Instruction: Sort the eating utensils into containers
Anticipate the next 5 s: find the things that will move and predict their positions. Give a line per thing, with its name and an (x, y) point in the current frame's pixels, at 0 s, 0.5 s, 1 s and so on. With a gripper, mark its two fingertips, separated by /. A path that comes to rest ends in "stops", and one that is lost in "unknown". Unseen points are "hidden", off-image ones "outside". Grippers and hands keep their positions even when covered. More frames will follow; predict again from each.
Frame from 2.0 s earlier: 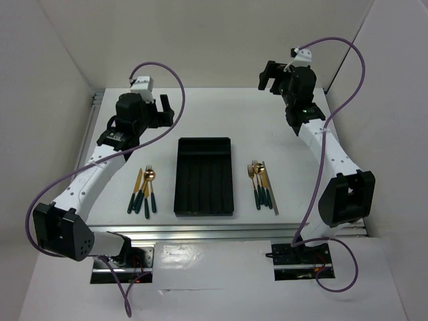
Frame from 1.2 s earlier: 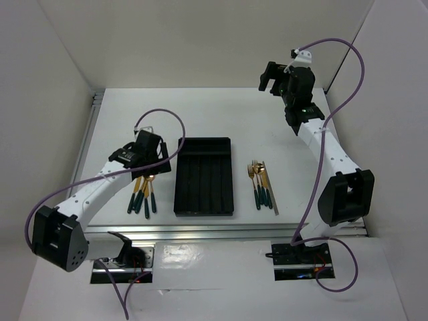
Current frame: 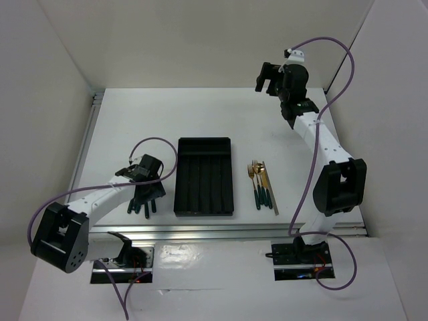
gold spoon with green handle: (152, 190) (152, 190) (156, 187) (160, 182) (169, 176) (179, 174) (182, 178) (182, 181) (182, 184) stops
robot's left gripper: (147, 201)/(161, 195) (152, 201)/(160, 197) (157, 195)/(159, 195) (156, 195)/(158, 195) (168, 185)/(170, 185) (181, 182)/(182, 181) (181, 187)/(183, 186) (181, 190)/(183, 189) (181, 191)/(183, 191) (177, 187)/(188, 185) (162, 171)/(183, 169)

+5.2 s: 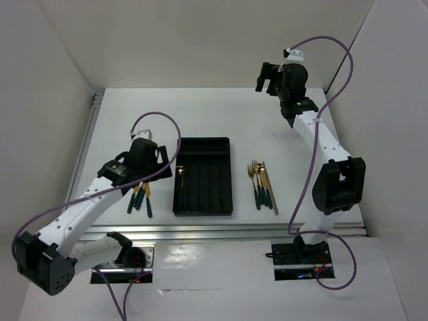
gold spoon with green handle: (144, 189) (144, 189) (144, 189) (145, 188) (146, 188) (146, 188) (148, 189) (150, 189) (153, 194) (151, 199) (161, 186)
gold knife with green handle: (148, 195) (148, 195) (148, 195) (148, 195) (149, 195) (150, 195) (152, 195) (156, 195) (159, 200) (158, 209) (158, 209)
robot's left gripper: (147, 175)/(170, 170) (133, 189)/(153, 179) (134, 199)/(151, 187) (133, 203)/(149, 191) (134, 206)/(148, 195) (138, 204)/(146, 198) (144, 195)/(149, 191) (151, 195)/(153, 193) (158, 196)/(158, 196) (152, 204)/(152, 204) (159, 186)/(159, 186)

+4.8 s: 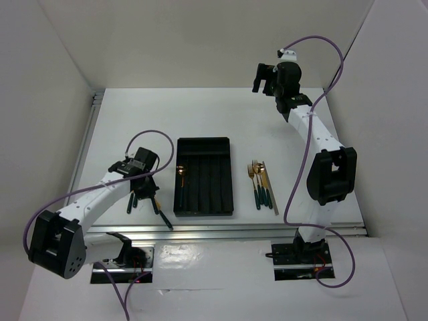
gold spoon with green handle: (150, 192) (177, 177) (184, 176) (183, 178) stops
robot's left gripper: (152, 195)/(152, 195) (180, 179)/(180, 179) (184, 181)/(184, 181) (181, 182)/(181, 182) (179, 185)/(186, 184) (173, 170)/(188, 168) (150, 196)/(168, 187) (149, 204)/(166, 193) (151, 210)/(166, 201) (155, 213)/(165, 206) (163, 212)/(171, 206)

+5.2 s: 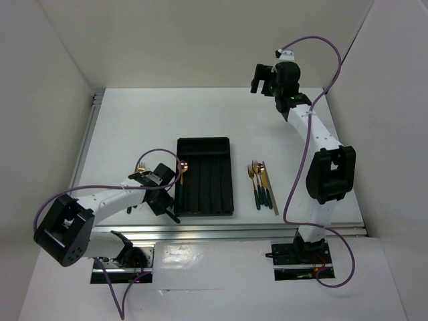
gold knife with green handle: (162, 207) (160, 206) (158, 201) (173, 182) (191, 170) (193, 175) (192, 181) (190, 186) stops
robot's left gripper: (165, 212)/(171, 208) (163, 216)/(163, 216) (159, 204)/(159, 204) (176, 182)/(176, 182) (191, 180)/(191, 180) (195, 183)/(195, 183) (192, 186)/(192, 186) (192, 190)/(193, 190) (186, 189)/(197, 188) (182, 174)/(200, 172) (145, 181)/(167, 173)

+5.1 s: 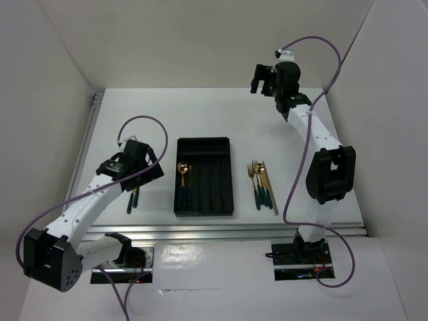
gold fork with green handle: (138, 185) (138, 185) (139, 185) (142, 184) (146, 181) (150, 180) (157, 175) (182, 170) (203, 177) (205, 181) (206, 181)
robot's left gripper: (139, 183)/(160, 174) (132, 194)/(150, 183) (133, 197)/(148, 187) (136, 197)/(146, 190) (144, 191)/(149, 188) (155, 185)/(155, 185) (155, 178)/(155, 178) (190, 175)/(190, 175) (205, 181)/(205, 181) (204, 185)/(204, 185) (205, 186)/(205, 186)

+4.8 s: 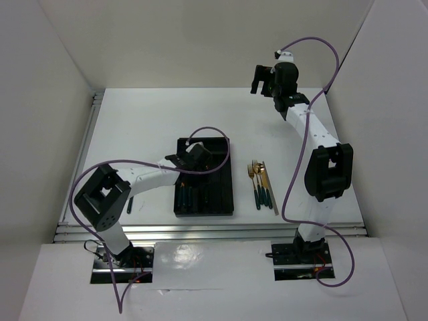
robot's left gripper: (206, 185)/(206, 185) (205, 186)/(206, 186) (205, 186)/(207, 186) (201, 186)/(208, 186) (201, 186)/(206, 186) (204, 187)/(208, 187) (207, 184)/(207, 184) (202, 174)/(202, 174) (199, 179)/(199, 179) (202, 185)/(202, 185) (200, 185)/(206, 184)

